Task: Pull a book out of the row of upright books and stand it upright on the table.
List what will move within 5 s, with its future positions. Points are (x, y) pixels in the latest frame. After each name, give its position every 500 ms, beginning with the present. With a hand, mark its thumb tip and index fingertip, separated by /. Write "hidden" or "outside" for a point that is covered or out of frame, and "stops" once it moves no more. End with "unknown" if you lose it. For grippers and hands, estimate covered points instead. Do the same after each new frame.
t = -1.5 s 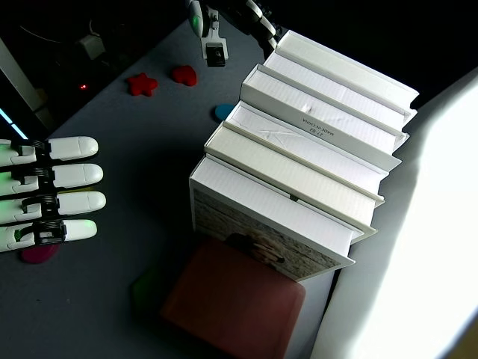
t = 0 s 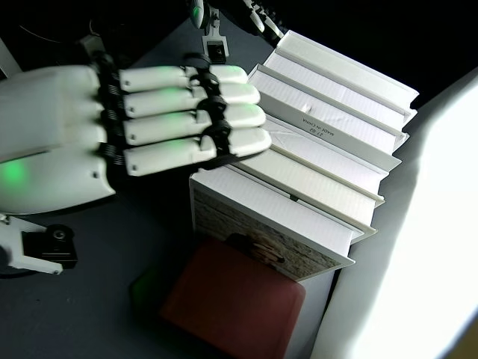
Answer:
white book with small cover photo: (288, 178) (279, 171) (250, 150) (207, 124) (199, 118) (199, 118) (199, 118) (186, 117) (153, 107) (117, 96) (111, 92)
left robot hand: (161, 161)/(270, 139) (181, 156)/(286, 135) (146, 121)/(247, 87) (90, 111)/(179, 69) (86, 95)/(171, 30) (94, 101)/(163, 4) (118, 111)/(181, 5) (116, 120)/(166, 28) (85, 101)/(122, 29) (48, 74)/(74, 23) (45, 60)/(66, 19)

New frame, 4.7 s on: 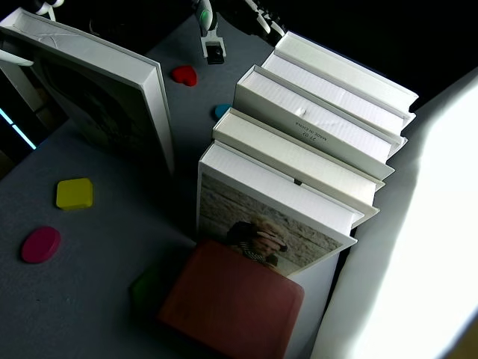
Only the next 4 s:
white book with small cover photo: (103, 91) (120, 95) (124, 126) (120, 145) (116, 161) (136, 203) stops
left robot hand: (34, 64)/(55, 21) (59, 58)/(80, 18) (88, 76)/(122, 57) (102, 95)/(150, 75) (112, 112)/(173, 85) (63, 123)/(171, 57) (25, 239)/(120, 202) (0, 292)/(66, 256) (0, 288)/(39, 249)
right robot hand: (204, 35)/(270, 32) (205, 35)/(271, 34) (211, 29)/(274, 32) (213, 29)/(275, 34) (214, 31)/(276, 37) (209, 22)/(273, 25) (209, 8)/(290, 27) (208, 4)/(294, 20) (208, 4)/(293, 19)

